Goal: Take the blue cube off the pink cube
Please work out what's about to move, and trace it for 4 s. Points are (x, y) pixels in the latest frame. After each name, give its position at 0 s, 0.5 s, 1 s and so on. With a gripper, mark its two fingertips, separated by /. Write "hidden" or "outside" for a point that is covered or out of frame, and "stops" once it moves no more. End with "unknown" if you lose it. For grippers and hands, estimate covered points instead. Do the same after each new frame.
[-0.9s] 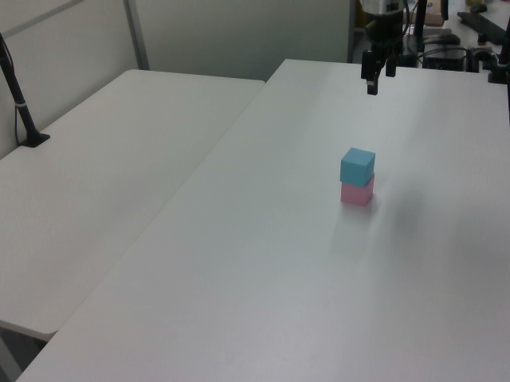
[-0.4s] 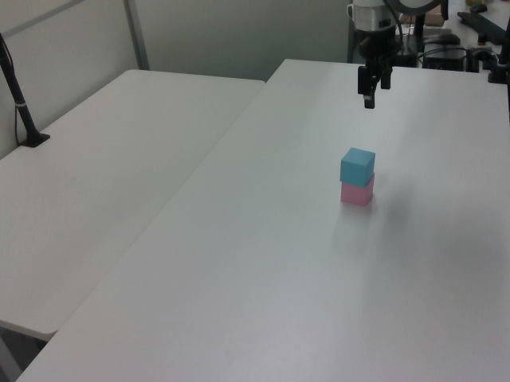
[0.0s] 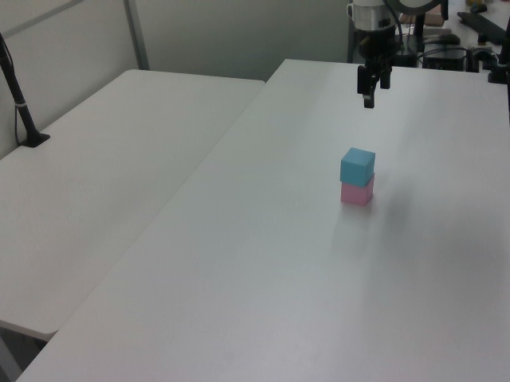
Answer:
blue cube: (358, 167) (358, 167) (358, 167) (357, 168) (354, 164) (343, 158) (322, 164) (310, 171) (308, 170)
gripper: (385, 92)/(370, 111) (372, 119)/(359, 139) (363, 142)/(348, 162) (366, 151)/(352, 171) (362, 168)/(353, 182) (351, 149)/(340, 161) (324, 170)/(313, 181) (315, 160)/(298, 176) (343, 107)/(325, 122)

